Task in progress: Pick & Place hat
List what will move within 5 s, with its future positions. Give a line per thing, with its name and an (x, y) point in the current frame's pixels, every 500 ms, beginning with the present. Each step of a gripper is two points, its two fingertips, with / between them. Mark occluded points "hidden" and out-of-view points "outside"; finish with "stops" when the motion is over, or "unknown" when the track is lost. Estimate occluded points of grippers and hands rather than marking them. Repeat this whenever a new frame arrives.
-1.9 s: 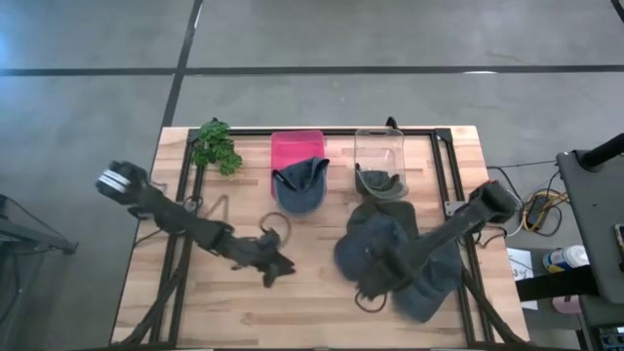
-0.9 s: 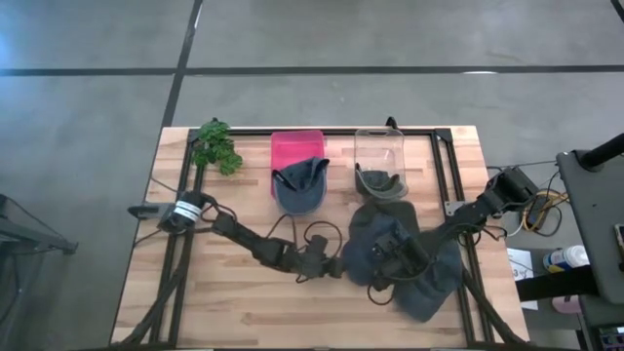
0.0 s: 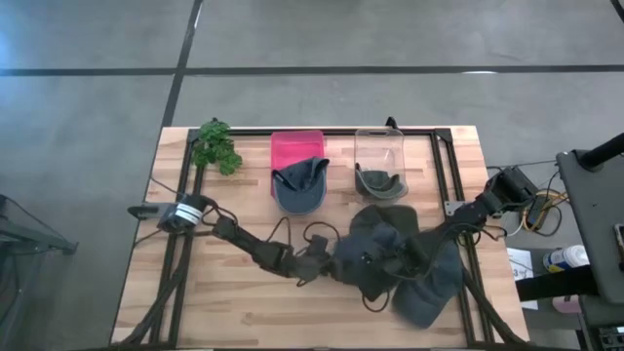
navy blue cap: (369, 255) (347, 246) (325, 236) (303, 226) (294, 238) (284, 249) (275, 260) (284, 257) (293, 253) (291, 255) (281, 258)
dark green cap: (384, 233) (370, 234) (356, 235) (342, 236) stops
robot's left gripper: (348, 260)/(352, 262) (334, 257)/(335, 257) (288, 227)/(288, 227) (285, 234)/(285, 234) (277, 252)/(277, 252) (273, 252)/(273, 252) (257, 273)/(257, 273) (260, 270)/(260, 270) (279, 263)/(279, 263) (270, 265)/(270, 265) (263, 269)/(263, 270)
robot's right gripper: (366, 282)/(371, 278) (368, 281)/(371, 276) (364, 248)/(367, 245) (343, 225)/(347, 223) (321, 227)/(324, 225) (296, 244)/(299, 240) (321, 245)/(324, 241) (310, 239)/(312, 237) (301, 249)/(303, 247) (293, 284)/(294, 282) (303, 242)/(305, 239)

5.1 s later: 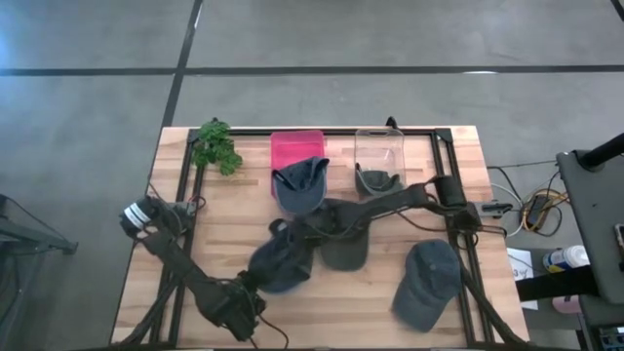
navy blue cap: (281, 257) (282, 253) (279, 250) (274, 251) (271, 256) (278, 258) (290, 259) (293, 256) (293, 250) (297, 249) (300, 245)
robot's left gripper: (265, 269)/(265, 269) (267, 263)/(267, 263) (265, 258)/(265, 258) (259, 256)/(259, 256) (256, 262)/(256, 262) (264, 258)/(263, 258) (277, 262)/(277, 262) (280, 260)/(280, 260) (280, 254)/(280, 254) (285, 252)/(285, 252) (288, 250)/(288, 250)
robot's right gripper: (299, 244)/(301, 242) (286, 266)/(287, 264) (292, 243)/(294, 240) (312, 232)/(314, 229) (294, 240)/(295, 238) (287, 258)/(288, 256) (283, 263)/(285, 261) (295, 261)/(297, 259) (307, 241)/(309, 236) (311, 237)/(312, 233) (302, 231)/(305, 224)

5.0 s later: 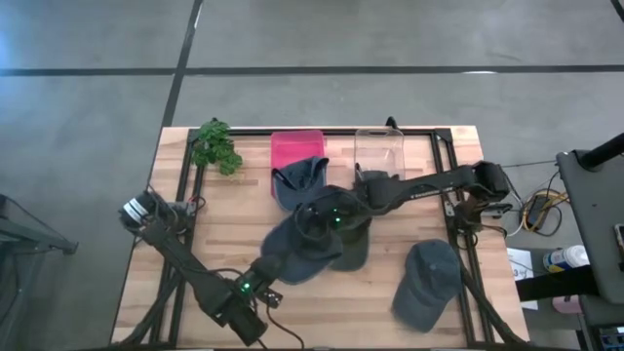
navy blue cap: (300, 245) (302, 243) (301, 236) (300, 234) (302, 228) (304, 216) (305, 204) (293, 161) (294, 160) (296, 169) (298, 179)
robot's left gripper: (288, 250)/(288, 250) (289, 250)/(289, 250) (287, 242)/(287, 242) (287, 240)/(287, 240) (288, 235)/(288, 235) (292, 220)/(292, 220) (294, 214)/(293, 214) (289, 166)/(289, 166) (286, 151)/(286, 152) (284, 163)/(284, 163) (290, 171)/(290, 172)
robot's right gripper: (302, 231)/(305, 224) (310, 216)/(313, 206) (331, 204)/(337, 194) (325, 207)/(329, 204) (326, 212)/(328, 211) (326, 208)/(328, 207) (330, 180)/(336, 177) (367, 159)/(376, 152) (373, 159)/(383, 154) (373, 162)/(383, 158) (372, 169)/(383, 165)

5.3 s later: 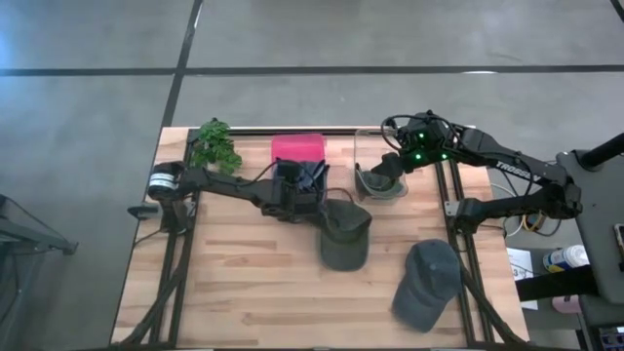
dark green cap: (343, 235) (344, 236) (344, 236) (344, 236) (344, 236) (344, 236) (344, 236) (344, 236) (343, 236) (340, 239) (335, 245)
robot's left gripper: (291, 183)/(291, 183) (291, 189)/(290, 195) (287, 201)/(286, 208) (280, 203)/(281, 210) (285, 227)/(284, 235) (289, 245)/(289, 252) (298, 248)/(298, 255) (299, 248)/(299, 255) (299, 246)/(299, 253) (299, 244)/(299, 251) (318, 241)/(319, 249)
robot's right gripper: (371, 172)/(382, 169) (369, 171)/(379, 168) (369, 172)/(379, 169) (369, 179)/(378, 175) (377, 233)/(388, 226) (379, 261)/(391, 255) (385, 276)/(397, 269) (363, 273)/(376, 267) (351, 263)/(365, 260) (351, 262)/(352, 262) (365, 266)/(365, 266)

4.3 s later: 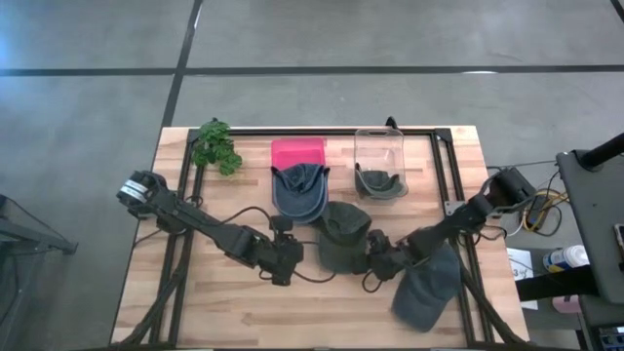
dark green cap: (342, 237) (337, 243) (332, 248) (327, 247) (338, 226) (363, 195) (390, 169) (385, 175) stops
robot's left gripper: (299, 244)/(299, 252) (310, 243)/(310, 250) (317, 232)/(317, 239) (329, 231)/(330, 239) (325, 213)/(326, 221) (302, 195)/(305, 202) (304, 191)/(309, 198) (305, 192)/(310, 199) (314, 186)/(318, 193) (330, 157)/(334, 164) (337, 155)/(340, 161)
robot's right gripper: (349, 263)/(354, 263) (359, 269)/(360, 269) (357, 266)/(357, 266) (347, 260)/(347, 260) (348, 258)/(348, 258) (374, 222)/(374, 222) (401, 191)/(401, 191) (392, 194)/(392, 194) (392, 185)/(392, 185) (389, 190)/(389, 190) (390, 193)/(393, 196)

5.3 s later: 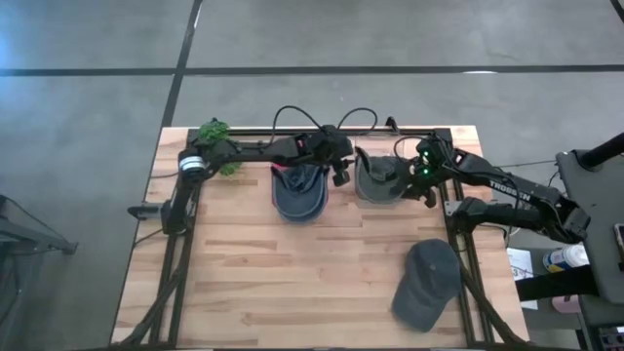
slate blue cap: (427, 285) (427, 285) (427, 285) (427, 285) (427, 285) (427, 285) (427, 285) (427, 285) (427, 285) (424, 287) (396, 279)
robot's left gripper: (351, 156)/(353, 161) (361, 156)/(362, 162) (364, 156)/(365, 162) (362, 154)/(364, 160) (354, 152)/(356, 158) (354, 151)/(356, 157) (363, 158)/(364, 165) (365, 181)/(364, 188) (357, 217)/(355, 224) (369, 264)/(369, 272) (339, 296)/(341, 304)
robot's right gripper: (389, 193)/(393, 197) (388, 183)/(393, 188) (385, 179)/(389, 183) (416, 171)/(422, 173) (408, 159)/(414, 161) (403, 159)/(409, 160) (418, 174)/(424, 174) (417, 205)/(423, 203) (428, 252)/(434, 249) (438, 271)/(443, 265) (390, 283)/(395, 277)

